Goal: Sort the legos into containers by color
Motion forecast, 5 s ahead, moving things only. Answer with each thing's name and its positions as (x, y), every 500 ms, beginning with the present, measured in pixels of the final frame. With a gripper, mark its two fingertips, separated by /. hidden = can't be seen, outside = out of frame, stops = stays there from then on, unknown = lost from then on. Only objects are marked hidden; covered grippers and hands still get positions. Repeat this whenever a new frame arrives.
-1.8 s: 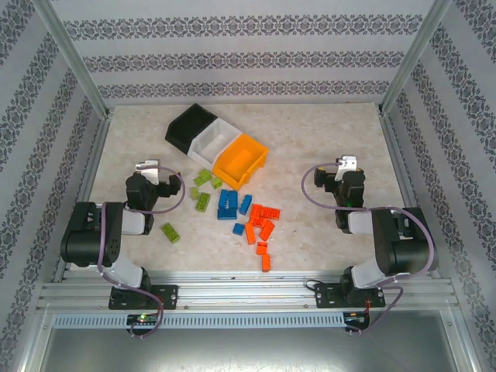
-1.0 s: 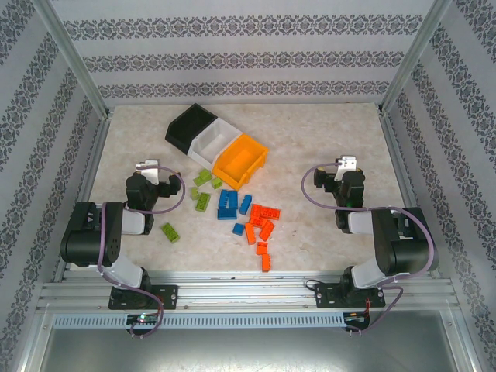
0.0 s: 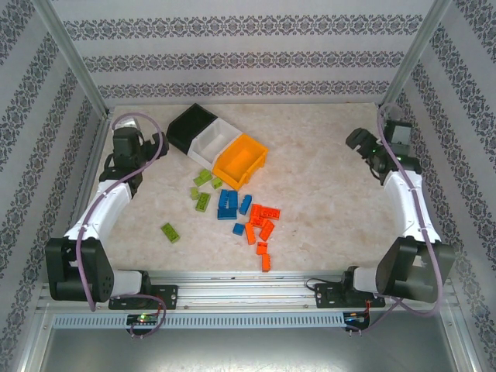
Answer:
black bin: (191, 128) (191, 128) (191, 128) (191, 128) (191, 128) (191, 128) (191, 128) (214, 140) (227, 145) (237, 147) (239, 148)
white bin: (214, 143) (214, 143) (214, 143) (214, 143) (214, 143) (214, 143) (214, 143) (242, 151) (258, 155) (269, 158) (271, 158)
orange bin: (240, 160) (240, 160) (240, 160) (240, 160) (240, 160) (240, 160) (240, 160) (273, 164) (291, 167) (302, 169) (305, 169)
long orange lego brick: (266, 263) (266, 263) (266, 262) (267, 261) (267, 261) (265, 195) (251, 161) (285, 157) (302, 161) (311, 166) (312, 167)
robot's left gripper: (132, 147)/(159, 137) (165, 182)/(191, 175) (167, 205)/(192, 197) (166, 206)/(191, 198) (165, 207)/(191, 200) (165, 205)/(191, 199) (163, 204)/(189, 197) (163, 205)/(189, 197) (168, 199)/(193, 190) (174, 196)/(198, 187) (177, 199)/(201, 190)
robot's right gripper: (354, 139)/(374, 157) (277, 202)/(302, 206) (266, 267)/(289, 261) (259, 267)/(276, 262) (264, 263)/(270, 262) (272, 199)/(278, 200) (245, 154)/(249, 155) (281, 156)/(285, 156) (298, 157)/(314, 159) (269, 197)/(286, 196) (261, 248)/(279, 245)

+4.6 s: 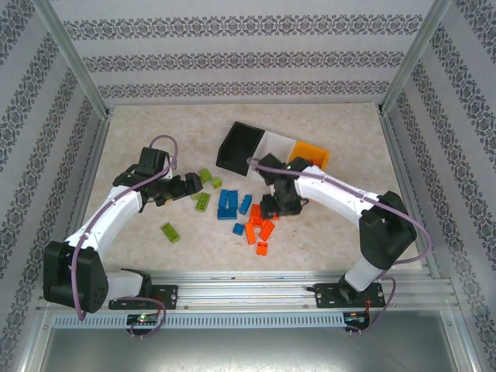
black bin: (239, 148) (239, 148) (239, 148) (239, 148) (239, 148) (239, 148) (237, 146) (231, 150) stops
square orange lego brick: (262, 249) (262, 249) (262, 249) (264, 248) (269, 241) hidden (298, 170) (290, 174) hidden (288, 174) (288, 174)
robot's left gripper: (175, 195)/(198, 187) (179, 199)/(202, 190) (179, 201)/(203, 192) (179, 203)/(202, 194) (179, 203)/(202, 194) (184, 202)/(206, 193) (202, 202)/(220, 191) (210, 197)/(228, 187) (203, 191)/(223, 182) (200, 194)/(220, 185) (195, 198)/(216, 189)
robot's right gripper: (269, 216)/(285, 214) (258, 250)/(277, 247) (255, 255)/(273, 251) (258, 250)/(268, 248) (262, 245)/(272, 244) (284, 188)/(293, 190) (293, 174)/(301, 176) (289, 168)/(301, 171) (275, 176)/(293, 177) (258, 234)/(276, 235) (261, 239)/(276, 240)

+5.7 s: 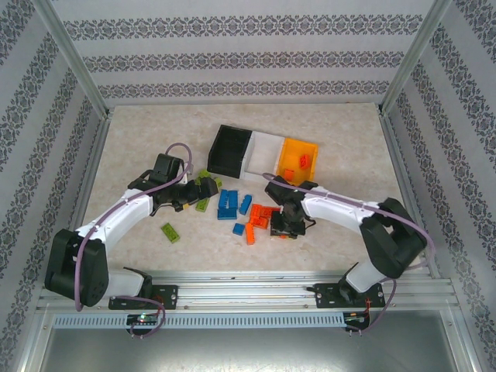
long orange lego brick: (284, 229) hidden (301, 177) hidden (302, 177) stops
long orange lego brick: (250, 233) (250, 233) (250, 233) (250, 233) (250, 233) (252, 234) (255, 236) (268, 211) (282, 187) (292, 168) (290, 173)
robot's right gripper: (277, 235)/(284, 236) (294, 195)/(301, 197) (287, 178)/(298, 180) (283, 171)/(297, 172) (247, 239)/(262, 235) (246, 243)/(258, 240) (253, 241)/(260, 239) (278, 196)/(284, 196) (290, 172)/(296, 173) (285, 170)/(290, 171) (281, 170)/(292, 172)

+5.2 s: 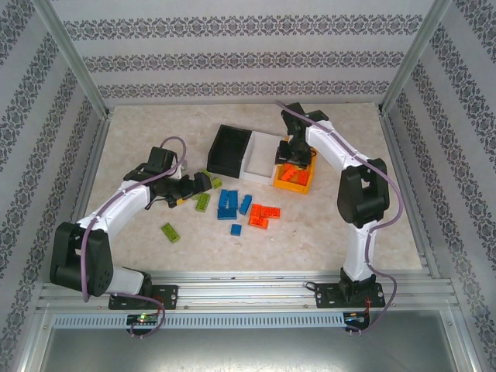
long green lego brick: (170, 232) (170, 232) (170, 232) (170, 232) (170, 232) (170, 232) (170, 226) (183, 170) (214, 143) (225, 144) (230, 149)
robot's left gripper: (188, 198)/(209, 188) (188, 197)/(209, 186) (178, 198)/(201, 186) (163, 219)/(189, 206) (160, 237)/(183, 225) (165, 240)/(180, 230) (168, 233)/(174, 229) (178, 169)/(185, 166) (212, 138)/(219, 136) (221, 147)/(231, 145) (216, 147)/(232, 144)
robot's right gripper: (282, 164)/(295, 167) (286, 126)/(308, 132) (275, 150)/(297, 155) (254, 185)/(274, 188) (249, 197)/(269, 199) (257, 195)/(276, 198) (266, 186)/(285, 190) (270, 180)/(288, 186) (275, 180)/(294, 187) (282, 194)/(301, 202) (265, 211)/(285, 212)

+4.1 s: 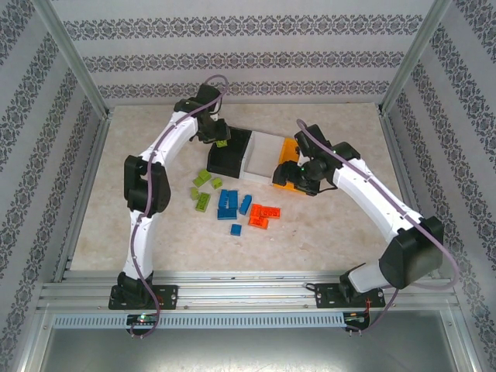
long blue lego brick: (245, 205) (245, 205) (245, 205) (245, 205) (245, 205) (245, 205) (248, 198) (257, 176) (262, 163) stops
long green lego brick: (221, 139) (226, 145) (231, 150) (236, 154) stops
robot's left gripper: (217, 139)/(224, 138) (220, 148)/(233, 145) (212, 148)/(229, 145) (189, 205)/(208, 201) (200, 223)/(220, 221) (199, 219)/(219, 216) (195, 217)/(215, 213) (195, 215)/(215, 211) (193, 209)/(213, 205) (187, 207)/(206, 202) (191, 202)/(208, 200)
robot's right gripper: (278, 182)/(297, 189) (280, 198)/(299, 205) (264, 212)/(283, 211) (258, 214)/(275, 209) (249, 198)/(267, 201) (244, 197)/(259, 201) (243, 201)/(250, 203) (247, 187)/(252, 188) (264, 146)/(269, 149) (257, 146)/(267, 150) (265, 144)/(278, 148)

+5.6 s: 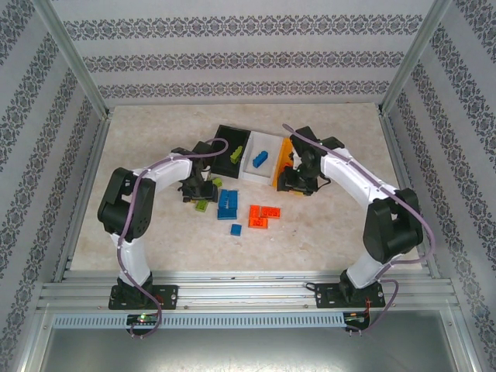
long orange lego brick: (270, 212) (270, 212) (270, 212) (270, 212) (269, 212) (267, 211) (266, 211) (265, 191) (288, 163) (294, 160) (295, 164)
long green lego brick: (202, 202) (201, 202) (208, 186) (218, 162) (222, 153) (222, 156) stops
robot's left gripper: (196, 202)/(211, 202) (199, 203)/(206, 203) (206, 186)/(212, 186) (215, 148)/(222, 148) (220, 149)/(231, 149) (217, 150)/(229, 149) (203, 169)/(216, 168) (192, 183)/(206, 182) (205, 194)/(220, 191) (210, 192)/(226, 189) (211, 191)/(228, 187)
robot's right gripper: (282, 190)/(295, 193) (280, 195)/(296, 195) (275, 221)/(279, 204) (276, 226)/(276, 210) (277, 226)/(276, 210) (274, 222)/(273, 206) (271, 216)/(271, 213) (268, 205)/(268, 202) (283, 161)/(286, 161) (293, 168)/(297, 169) (290, 167)/(301, 169)

